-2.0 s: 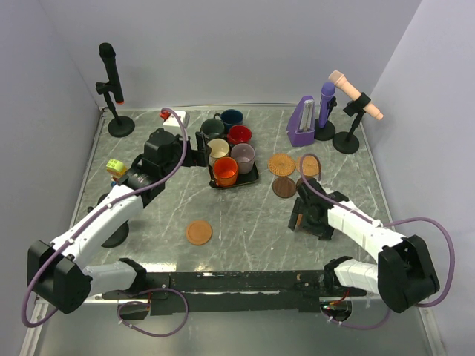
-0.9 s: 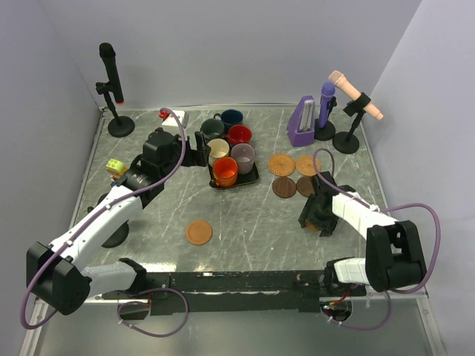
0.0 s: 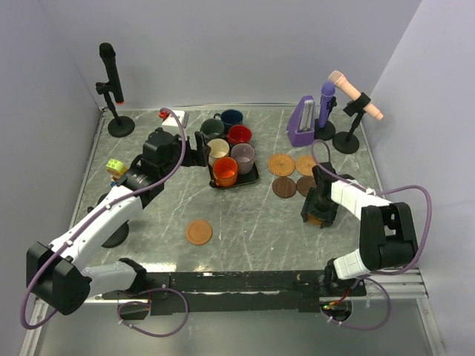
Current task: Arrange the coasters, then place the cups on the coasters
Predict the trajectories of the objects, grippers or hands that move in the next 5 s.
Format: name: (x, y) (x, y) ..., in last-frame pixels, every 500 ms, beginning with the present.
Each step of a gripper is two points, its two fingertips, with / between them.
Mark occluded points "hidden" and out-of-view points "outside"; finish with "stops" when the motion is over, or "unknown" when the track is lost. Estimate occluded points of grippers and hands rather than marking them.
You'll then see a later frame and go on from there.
light wooden coaster: (198, 232) (198, 232) (198, 232) (198, 232) (198, 232) (198, 232) (198, 232) (198, 232) (200, 232) (208, 231) (237, 226)
robot's left gripper: (185, 145)/(210, 148) (185, 145)/(210, 148) (185, 145)/(210, 148) (185, 145)/(210, 148) (185, 145)/(210, 148) (185, 145)/(210, 148) (179, 183)/(201, 181) (180, 225)/(192, 219) (181, 236)/(191, 232) (193, 235)/(196, 234) (221, 229)/(225, 228)
robot's right gripper: (306, 220)/(320, 226) (305, 219)/(320, 224) (305, 218)/(320, 223) (305, 216)/(319, 221) (303, 214)/(320, 220) (302, 206)/(323, 213) (302, 191)/(322, 196) (299, 192)/(319, 195) (296, 194)/(315, 197) (295, 195)/(315, 198) (294, 200)/(313, 203)

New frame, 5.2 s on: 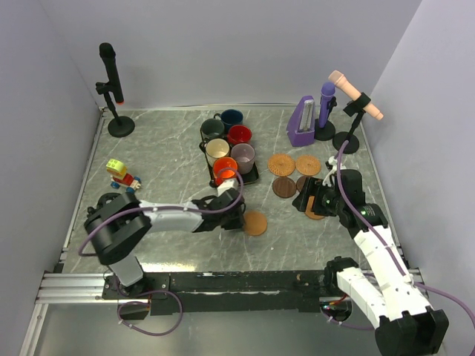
light wooden coaster: (255, 222) (260, 222) (260, 222) (260, 222) (260, 222) (264, 222) (276, 217) (282, 214) (284, 214) (286, 212) (288, 211)
robot's left gripper: (241, 224)/(245, 223) (238, 214)/(260, 214) (197, 157)/(221, 157) (153, 154)/(178, 152) (146, 152)/(172, 149) stops
robot's right gripper: (294, 202)/(313, 205) (293, 203)/(311, 206) (270, 210)/(288, 207) (241, 223)/(253, 217) (247, 229)/(254, 225) (252, 226)/(254, 225) (264, 219)/(266, 218) (271, 214)/(272, 214) (273, 213)/(274, 213) (275, 211)/(276, 211) (278, 210)/(279, 210)

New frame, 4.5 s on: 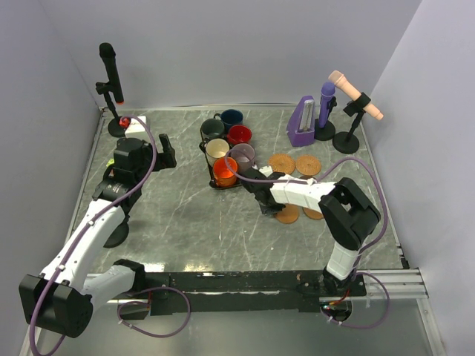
robot's left gripper: (147, 152)/(173, 150) (147, 153)/(173, 150) (147, 153)/(173, 150) (147, 153)/(173, 150) (147, 153)/(173, 150) (148, 153)/(174, 150) (148, 153)/(174, 150) (151, 152)/(177, 150) (186, 165)/(207, 167) (206, 164)/(221, 165) (212, 162)/(224, 162)
robot's right gripper: (275, 211)/(276, 211) (278, 210)/(279, 209) (279, 209)/(280, 209) (279, 209)/(280, 209) (279, 209)/(280, 209) (274, 210)/(281, 209) (269, 186)/(280, 184) (270, 181)/(285, 179) (276, 175)/(294, 175) (281, 179)/(297, 178) (278, 183)/(295, 182)

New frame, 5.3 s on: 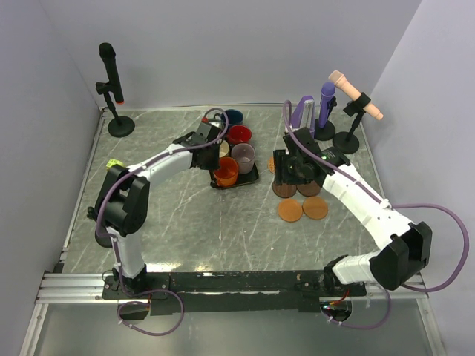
orange cup: (225, 171) (227, 172) (229, 173) (237, 177) (238, 177) (240, 178) (263, 169) (281, 158) (284, 154) stops
robot's left gripper: (214, 168)/(217, 168) (216, 167)/(216, 167) (218, 168)/(218, 168) (227, 172)/(227, 172) (228, 172)/(228, 172) (225, 170)/(229, 170) (205, 152)/(231, 151) (194, 150)/(219, 144) (194, 146)/(218, 139) stops
robot's right gripper: (276, 182)/(292, 181) (271, 168)/(289, 167) (257, 159)/(274, 157) (241, 169)/(252, 166) (247, 167)/(249, 167) (250, 168)/(250, 168) (276, 163)/(276, 163) (297, 153)/(297, 153) (297, 151)/(297, 151) (295, 145)/(295, 145) (294, 146)/(294, 146)

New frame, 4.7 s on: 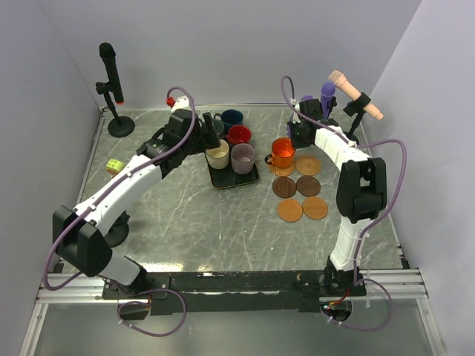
lilac cup: (243, 158) (243, 158) (243, 158) (243, 158) (243, 158) (243, 158) (243, 158) (243, 158) (243, 159) (244, 159) (248, 150)
cream cup: (217, 153) (217, 153) (217, 153) (217, 153) (217, 153) (217, 153) (217, 153) (217, 153) (217, 158) (220, 164) (221, 166)
robot's left gripper: (194, 144)/(218, 138) (196, 142)/(220, 136) (195, 142)/(219, 136) (195, 142)/(219, 136) (194, 142)/(218, 136) (190, 146)/(213, 139) (184, 151)/(208, 144) (180, 153)/(203, 146) (178, 153)/(201, 146) (182, 154)/(205, 148) (188, 151)/(210, 149)
robot's right gripper: (294, 146)/(294, 146) (294, 148)/(294, 148) (294, 149)/(294, 149) (291, 150)/(297, 149) (286, 149)/(302, 147) (284, 134)/(300, 134) (254, 145)/(267, 145) (251, 154)/(262, 154) (254, 159)/(255, 159) (256, 156)/(256, 156) (260, 145)/(261, 145)

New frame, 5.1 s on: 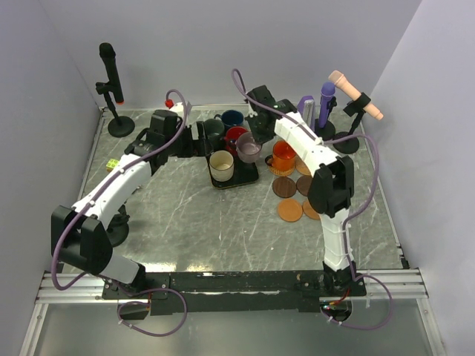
lilac cup: (249, 148) (246, 158) (249, 168) (251, 171) (251, 174) (245, 174) (251, 174) (266, 176) (281, 177) (286, 179) (285, 179)
robot's left gripper: (190, 149)/(213, 148) (201, 148)/(219, 159) (224, 158)/(237, 171) (236, 172)/(238, 174) (234, 182)/(236, 183) (234, 177)/(236, 178) (232, 174)/(239, 182) (218, 158)/(241, 169) (207, 152)/(231, 158) stops
robot's right gripper: (260, 142)/(261, 142) (256, 150)/(257, 150) (258, 162)/(258, 161) (259, 162)/(259, 162) (255, 169)/(265, 163) (252, 173)/(263, 170) (259, 170)/(259, 170) (288, 184)/(288, 184) (302, 176)/(302, 176) stops

